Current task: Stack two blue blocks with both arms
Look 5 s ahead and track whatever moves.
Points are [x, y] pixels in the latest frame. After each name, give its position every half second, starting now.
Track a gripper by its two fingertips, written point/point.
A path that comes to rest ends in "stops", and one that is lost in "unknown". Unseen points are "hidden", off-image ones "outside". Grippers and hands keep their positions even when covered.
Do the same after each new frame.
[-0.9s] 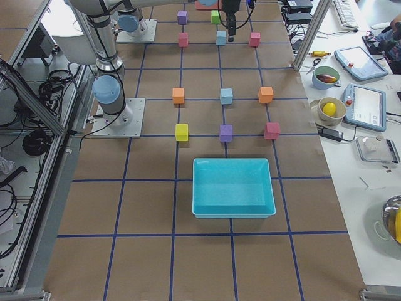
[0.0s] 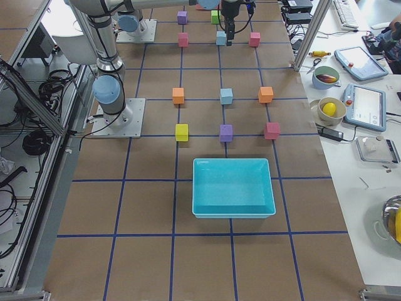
light blue block: [226, 96] [226, 96] [226, 96] [228, 90] [232, 75] [236, 62] [238, 63] stops
light blue block: [221, 38] hidden hidden [221, 38] hidden hidden hidden [224, 36] [230, 36] [236, 39] [238, 44]
left gripper: [229, 46]/[229, 40] [227, 77]/[227, 70] [226, 93]/[226, 85] [227, 97]/[227, 89] [230, 82]/[231, 74] [234, 67]/[235, 60] [238, 64]/[239, 57] [243, 62]/[242, 55] [240, 51]/[239, 45] [231, 47]/[231, 41] [227, 48]/[227, 43]
right gripper: outside outside outside [223, 25]/[223, 19] [222, 33]/[222, 28] [221, 41]/[221, 35] [223, 40]/[223, 34] [224, 39]/[224, 33] [230, 37]/[230, 32] [236, 41]/[236, 35] [238, 46]/[238, 41]

